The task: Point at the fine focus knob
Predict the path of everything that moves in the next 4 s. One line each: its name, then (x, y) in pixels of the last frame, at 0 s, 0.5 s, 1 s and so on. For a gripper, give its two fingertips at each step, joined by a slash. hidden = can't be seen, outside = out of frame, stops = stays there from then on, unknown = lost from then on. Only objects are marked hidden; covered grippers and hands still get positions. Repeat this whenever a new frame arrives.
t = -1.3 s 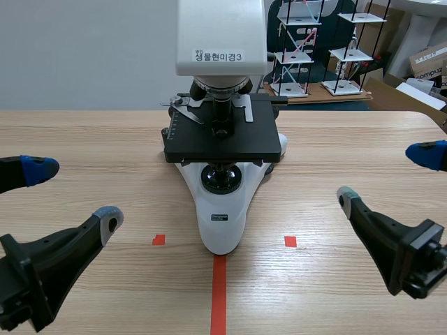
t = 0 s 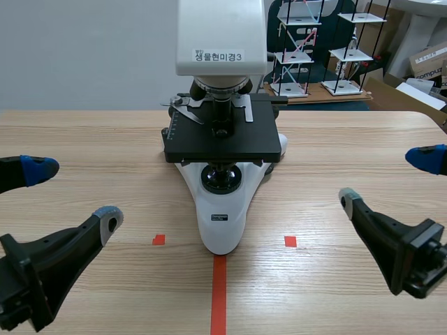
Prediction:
right gripper: (344, 191)/(407, 155) (389, 160)/(416, 146) (407, 129)/(412, 128) (382, 102)/(387, 101) (351, 94)/(356, 93) (327, 103)/(332, 102) stops

